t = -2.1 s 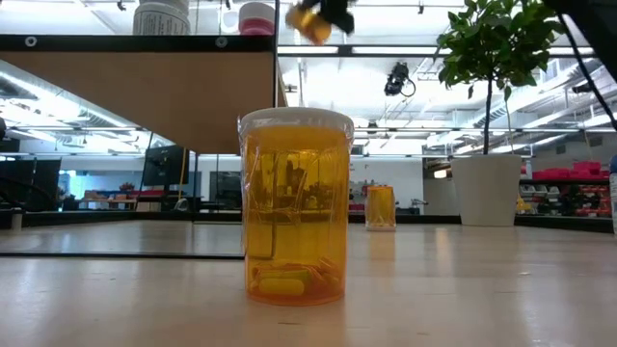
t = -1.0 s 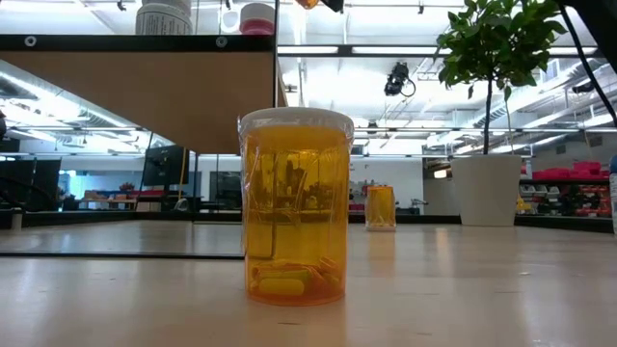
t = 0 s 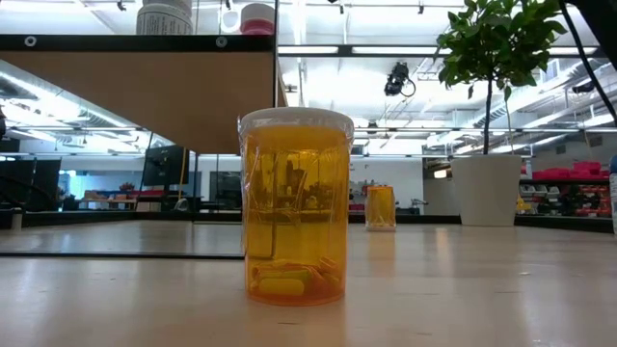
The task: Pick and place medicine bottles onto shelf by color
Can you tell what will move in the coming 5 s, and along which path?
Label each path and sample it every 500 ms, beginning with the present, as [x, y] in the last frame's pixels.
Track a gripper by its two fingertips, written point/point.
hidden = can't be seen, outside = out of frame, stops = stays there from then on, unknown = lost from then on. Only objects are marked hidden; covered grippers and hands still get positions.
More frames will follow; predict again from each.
robot's left gripper: outside outside outside outside outside outside [226, 57]/[220, 54] [190, 82]/[185, 76] [188, 94]/[181, 87] [186, 106]/[178, 100] [187, 106]/[180, 101]
robot's right gripper: outside outside outside outside outside outside outside/[308, 1] outside/[303, 2] outside/[298, 1] stops

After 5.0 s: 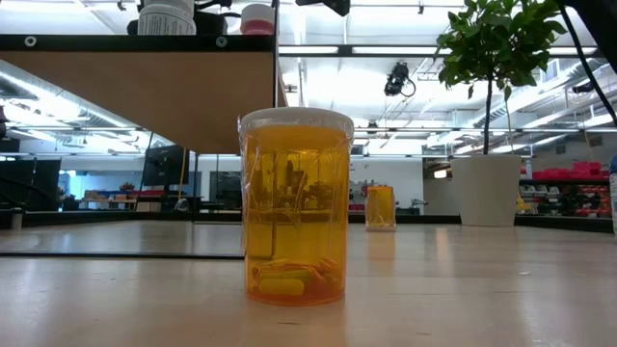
robot's left gripper: [187, 106]/[180, 101] [184, 108]/[178, 105] [184, 108]/[177, 100] [189, 70]/[186, 59] [215, 2]/outside [213, 0]/outside [197, 7]/outside [167, 20]/outside [169, 32]/[141, 3] [176, 41]/[147, 14] [179, 48]/[151, 23]
robot's right gripper: outside/[297, 0] outside/[298, 0] outside/[298, 0] outside/[298, 1] outside/[327, 15] outside outside outside outside outside outside

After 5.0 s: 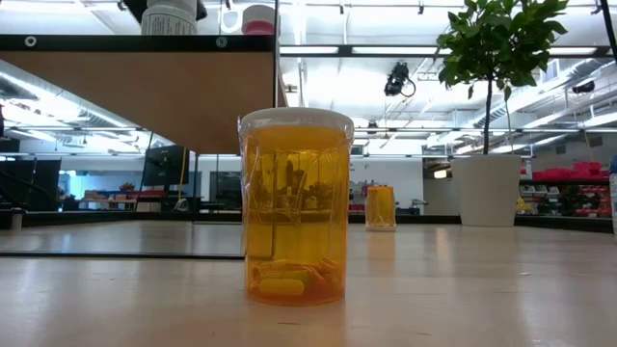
white medicine bottle: [170, 18] [170, 18] [170, 18] [170, 18] [170, 18] [170, 18] [170, 18] [170, 18] [170, 18] [163, 18] [148, 16]
robot's left gripper: [179, 48]/[151, 23] [175, 60]/[147, 36] [183, 67]/[164, 48] [181, 65]/[167, 51] [182, 65]/[167, 51] [186, 49]/[166, 29] outside outside [197, 15]/outside [193, 20]/outside [187, 17]/outside

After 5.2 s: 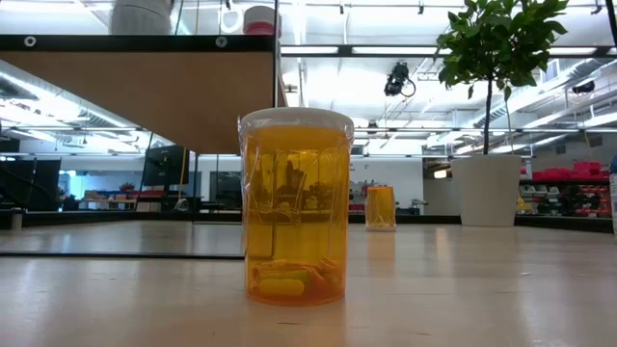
white medicine bottle: [142, 15] [113, 13] [112, 13] [111, 13] [112, 13] stops
robot's left gripper: [161, 12]/outside outside [144, 3]/outside [140, 4]/outside [144, 7]/outside [147, 0]/outside outside outside [242, 33]/[243, 12] [233, 24]/[234, 4] [237, 18]/outside
robot's right gripper: outside outside outside outside outside outside outside outside [344, 25]/[365, 43] outside/[371, 12] [484, 18]/[491, 40]

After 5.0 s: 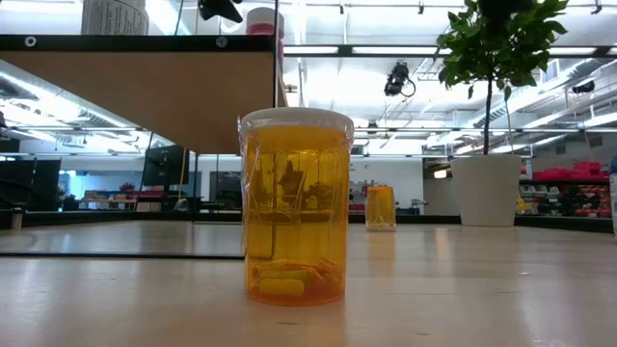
blue-capped bottle of red pills: [615, 196] [615, 196] [615, 196] [615, 196] [613, 196] [597, 187] [458, 128] [347, 56] [299, 17] [291, 13] [291, 13]
robot's left gripper: [237, 18]/outside [238, 17]/outside [241, 10]/outside [244, 3]/outside outside outside outside outside outside [293, 13]/outside [292, 11]/outside
robot's right gripper: [484, 18]/[491, 40] [601, 100]/outside outside [615, 173]/outside [609, 188]/outside [590, 177]/outside [454, 110]/[478, 125] [331, 33]/[342, 53] [308, 5]/[316, 25] outside/[304, 11] outside/[304, 11]

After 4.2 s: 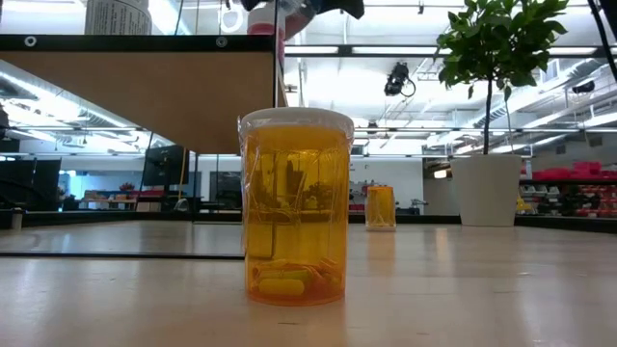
blue-capped bottle of red pills: [291, 13] [291, 13] [291, 13] [285, 13] [268, 9] [267, 7] [272, 4] [283, 5] [290, 4] stops
robot's left gripper: outside [294, 15]/outside [290, 10]/outside [284, 18]/[282, 4] [270, 14]/[268, 0] [266, 8]/outside outside [286, 3]/outside outside outside outside
robot's right gripper: outside/[305, 13] outside/[304, 11] outside/[304, 11] outside/[309, 15] outside/[323, 20] [314, 1]/[321, 21] outside/[311, 13] outside/[309, 7] outside/[311, 7] outside/[311, 7] outside/[298, 17]

